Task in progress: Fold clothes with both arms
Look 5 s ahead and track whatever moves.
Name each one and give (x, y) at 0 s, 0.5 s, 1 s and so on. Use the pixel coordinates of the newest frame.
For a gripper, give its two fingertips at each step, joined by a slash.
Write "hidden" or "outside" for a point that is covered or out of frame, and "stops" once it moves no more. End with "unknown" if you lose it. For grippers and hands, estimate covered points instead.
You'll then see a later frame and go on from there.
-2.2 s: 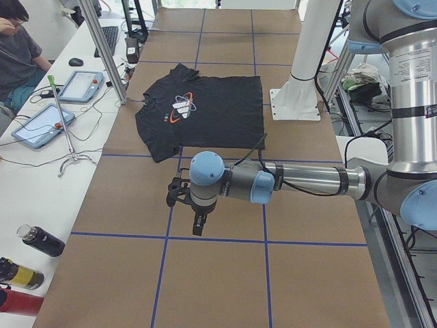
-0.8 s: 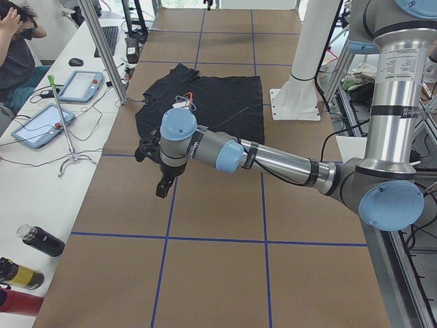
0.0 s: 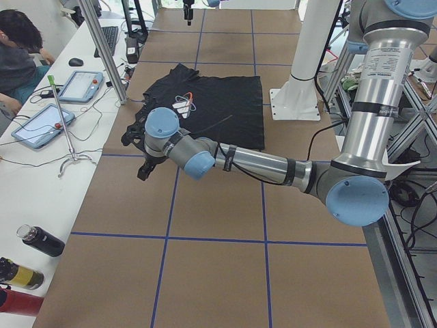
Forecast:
robot's left gripper: (146, 175)/(160, 157) (139, 170)/(153, 153) (142, 166)/(155, 150) stops
robot's right gripper: (189, 25)/(186, 19) (176, 42)/(175, 37) (175, 57)/(175, 51) (181, 64)/(181, 57) (181, 65)/(180, 59) (180, 65)/(180, 61) (180, 65)/(180, 62) (180, 64)/(179, 63) (179, 63)/(179, 63) stops

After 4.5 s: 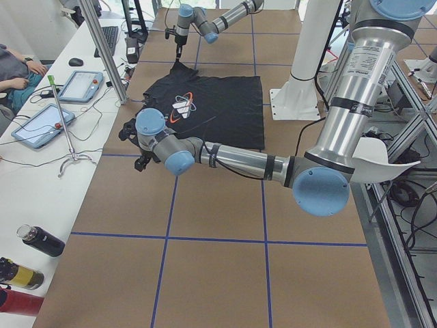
robot's left gripper: (144, 167)/(157, 150) (144, 167)/(157, 150) (144, 167)/(157, 150) (144, 167)/(157, 151) (144, 167)/(158, 150) (145, 167)/(157, 149) (149, 165)/(156, 147) (154, 167)/(157, 150) stops
robot's right gripper: (177, 61)/(177, 61) (177, 63)/(177, 63) (178, 77)/(178, 77) (177, 85)/(177, 85) (175, 87)/(175, 87) (174, 91)/(175, 90) (174, 86)/(176, 78) (179, 63)/(179, 55) (180, 58)/(180, 49) stops

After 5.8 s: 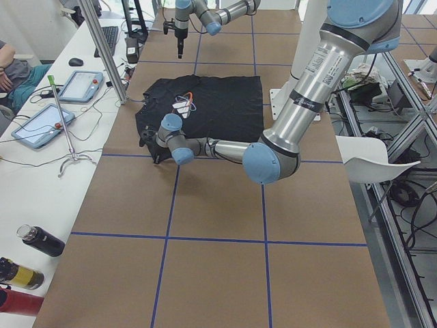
robot's left gripper: (154, 163)/(156, 158) (155, 163)/(156, 158) (155, 161)/(156, 159) (155, 159)/(155, 159) (156, 145)/(156, 144) (160, 126)/(160, 125) (163, 115)/(163, 115) (164, 112)/(164, 112) (166, 114)/(164, 108) (181, 119)/(181, 104) (203, 117)/(204, 102)
robot's right gripper: (180, 58)/(180, 49) (180, 58)/(180, 49) (180, 58)/(180, 49) (180, 58)/(180, 49) (180, 58)/(180, 50) (180, 58)/(180, 50) (180, 58)/(180, 50) (180, 58)/(180, 50) (180, 58)/(180, 50) (187, 59)/(187, 51) (214, 60)/(213, 52)

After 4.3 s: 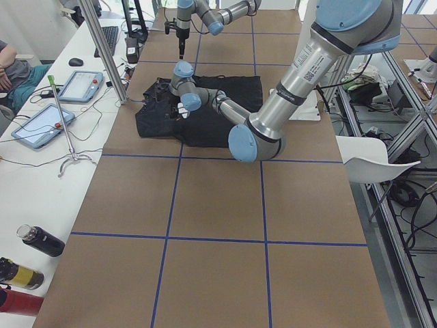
robot's left gripper: (171, 116)/(170, 105) (191, 117)/(191, 102) (217, 119)/(217, 104) (247, 132)/(246, 118) (260, 144)/(260, 130) (262, 149)/(262, 137) (263, 150)/(262, 140) (262, 144)/(262, 144) (262, 142)/(262, 141) (263, 137)/(263, 136) (263, 136)/(263, 136)
robot's right gripper: (181, 58)/(181, 50) (199, 59)/(199, 52) (229, 61)/(228, 54) (250, 66)/(249, 58) (255, 69)/(253, 60) (255, 69)/(253, 60) (255, 69)/(253, 61) (255, 69)/(253, 60) (257, 73)/(256, 64) (258, 78)/(256, 69) (257, 78)/(256, 72)

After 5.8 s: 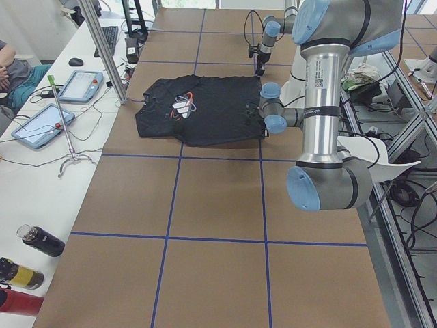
black printed T-shirt: (202, 110) (202, 110) (202, 109) (202, 109) (205, 109) (208, 108) (217, 107) (228, 106) (225, 106) (221, 106) (216, 107)
robot's left gripper: (263, 136)/(263, 135) (263, 135)/(263, 135) (263, 134)/(263, 133) (263, 134)/(263, 133) (263, 132)/(263, 132) (272, 121)/(272, 120) (283, 100)/(283, 99) (288, 93)/(288, 93) (258, 110)/(258, 110) (233, 111)/(233, 111) (219, 112)/(219, 111)
robot's right gripper: (257, 79)/(256, 73) (257, 78)/(257, 75) (257, 78)/(257, 75) (258, 78)/(257, 76) (257, 77)/(257, 77) (257, 67)/(257, 67) (274, 47)/(274, 47) (278, 42)/(278, 42) (255, 54)/(255, 54) (238, 50)/(238, 50) (226, 53)/(226, 53)

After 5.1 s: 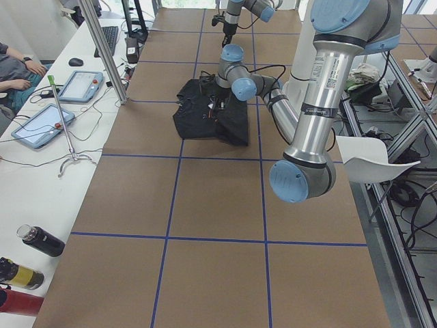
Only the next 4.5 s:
robot's left gripper: (216, 111)/(216, 111) (201, 113)/(201, 112) (189, 124)/(189, 124) (184, 134)/(184, 133) (186, 134)/(186, 134) (184, 134)/(184, 134) (183, 134)/(184, 129) (194, 126)/(197, 113) (207, 132)/(212, 118) (219, 143)/(224, 129)
robot's right gripper: (224, 54)/(224, 54) (214, 53)/(214, 53) (209, 58)/(209, 58) (205, 65)/(205, 65) (202, 68)/(202, 68) (201, 67)/(201, 67) (199, 67)/(200, 66) (200, 67)/(202, 61) (204, 64)/(207, 57) (205, 64)/(207, 57)

